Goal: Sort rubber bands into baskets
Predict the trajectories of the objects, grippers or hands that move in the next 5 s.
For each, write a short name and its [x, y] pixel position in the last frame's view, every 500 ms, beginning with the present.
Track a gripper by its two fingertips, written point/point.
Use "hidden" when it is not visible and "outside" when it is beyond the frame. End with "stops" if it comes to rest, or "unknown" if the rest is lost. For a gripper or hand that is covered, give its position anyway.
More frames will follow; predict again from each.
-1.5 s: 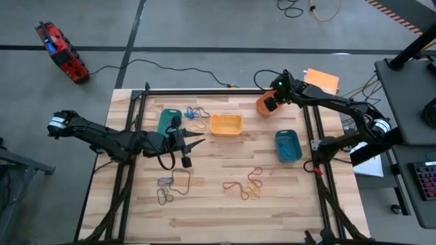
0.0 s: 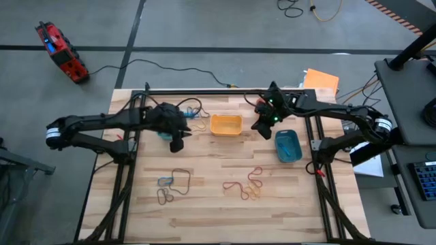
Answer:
brown rubber band: [180, 181] [180, 181] [180, 181] [180, 181] [180, 181] [180, 181] [184, 170] [192, 152] [203, 133] [217, 119] [225, 119]
robot's left gripper: [191, 132]/[191, 135] [181, 155]/[181, 158] [180, 160]/[181, 164] [179, 164]/[180, 169] [178, 165]/[179, 170] [178, 170]/[178, 171] [186, 166]/[186, 166] [191, 152]/[191, 152] [205, 128]/[205, 128] [219, 105]/[219, 105] [230, 108]/[230, 108]
robot's right gripper: [251, 128]/[251, 128] [250, 126]/[250, 126] [250, 127]/[250, 127] [251, 128]/[251, 128] [251, 128]/[251, 128] [251, 128]/[251, 128] [251, 128]/[251, 128] [251, 128]/[251, 128] [251, 128]/[251, 128] [258, 132]/[258, 132] [260, 127]/[260, 127]

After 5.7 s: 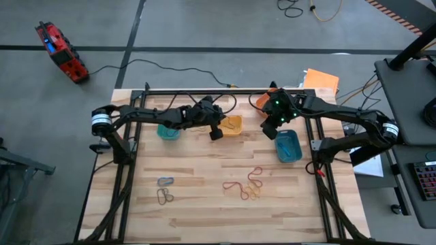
robot's left gripper: [225, 116]/[225, 116] [217, 122]/[217, 122] [229, 121]/[229, 121] [229, 124]/[229, 124] [219, 126]/[219, 126] [218, 119]/[219, 122] [221, 124]/[222, 129] [208, 140]/[207, 146] [202, 141]/[202, 147] [199, 133]/[199, 139] [203, 134]/[204, 139]
robot's right gripper: [260, 126]/[260, 126] [261, 126]/[261, 126] [260, 126]/[260, 126] [260, 126]/[260, 126] [260, 126]/[260, 126] [260, 126]/[260, 126] [260, 127]/[260, 127] [258, 134]/[258, 134] [256, 142]/[256, 142] [258, 152]/[258, 152] [259, 163]/[259, 163]

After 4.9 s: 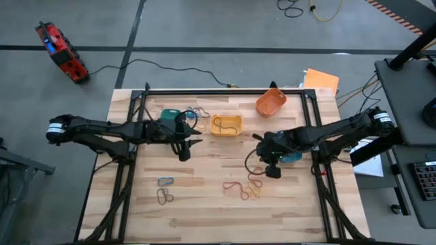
red rubber band: [255, 177] [255, 177] [255, 177] [254, 177] [247, 171] [245, 169] [245, 169] [244, 169] [239, 164] [223, 156] [221, 155]
robot's left gripper: [202, 134]/[202, 139] [204, 134]/[204, 139] [204, 134]/[204, 139] [204, 133]/[205, 139] [204, 133]/[205, 139] [204, 133]/[205, 139] [205, 133]/[205, 139] [210, 135]/[211, 141] [214, 138]/[214, 144] [216, 151]/[214, 157] [218, 145]/[217, 154]
robot's right gripper: [260, 161]/[260, 161] [254, 169]/[253, 167] [253, 176]/[252, 170] [253, 172]/[253, 171] [245, 165]/[245, 165] [241, 162]/[241, 162] [238, 171]/[238, 165] [239, 168]/[239, 163] [235, 159]/[235, 159] [222, 155]/[222, 155] [221, 153]/[221, 153]

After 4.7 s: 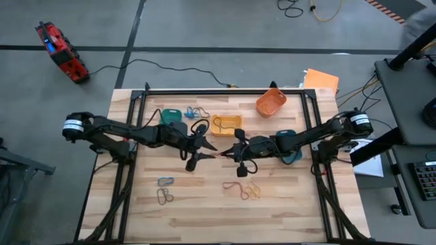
red rubber band: [221, 155] [220, 154] [221, 154] [217, 149] hidden hidden hidden hidden hidden [172, 123] [172, 123]
robot's left gripper: [217, 151]/[215, 157] [220, 147]/[219, 156] [221, 151]/[220, 151] [220, 150]/[220, 150] [194, 128]/[194, 128] [170, 116]/[170, 116] [170, 121]/[170, 121] [168, 118]/[172, 122] [175, 118]/[179, 122] [200, 132]/[202, 138] [182, 154]/[183, 161]
robot's right gripper: [221, 154]/[221, 154] [221, 152]/[221, 152] [221, 152]/[221, 152] [222, 153]/[222, 147] [225, 146]/[226, 138] [226, 136]/[228, 128] [227, 133]/[228, 126] [227, 134]/[228, 126] [232, 144]/[233, 137] [244, 170]/[244, 163] [262, 181]/[263, 176]

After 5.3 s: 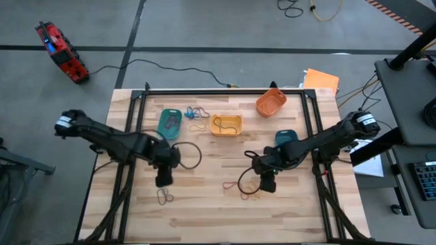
blue rubber band: [166, 182] [166, 182] [166, 182] [167, 181] [176, 178] [196, 158] [205, 146] [207, 142] [209, 140] [211, 139] hidden
robot's left gripper: [170, 166]/[171, 172] [165, 177]/[166, 183] [167, 177]/[167, 182] [166, 179]/[166, 179] [177, 174]/[177, 174] [199, 152]/[199, 152] [205, 140]/[205, 140] [207, 137]/[207, 137] [209, 136]/[209, 136] [209, 136]/[209, 136] [205, 129]/[206, 135]
robot's right gripper: [261, 178]/[262, 173] [260, 170]/[261, 163] [260, 165]/[261, 157] [259, 164]/[260, 156] [253, 164]/[253, 156] [225, 164]/[225, 154] [215, 148]/[217, 140] [212, 142]/[214, 135] [210, 143]/[213, 135] [212, 138]/[212, 137] [229, 140]/[229, 140]

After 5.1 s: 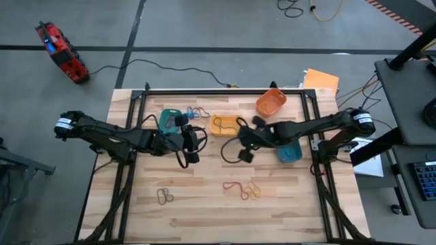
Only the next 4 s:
robot's left gripper: [204, 129]/[206, 136] [205, 129]/[207, 135] [205, 129]/[207, 135] [205, 129]/[207, 135] [198, 149]/[198, 155] [196, 157]/[197, 163] [200, 146]/[201, 152] [198, 131]/[199, 136] [195, 124]/[196, 129]
robot's right gripper: [241, 139]/[241, 139] [281, 136]/[281, 136] [286, 138]/[287, 138] [273, 139]/[277, 135] [239, 143]/[241, 139] [236, 154]/[236, 149] [241, 166]/[241, 163] [241, 167]/[241, 165] [246, 143]/[246, 141]

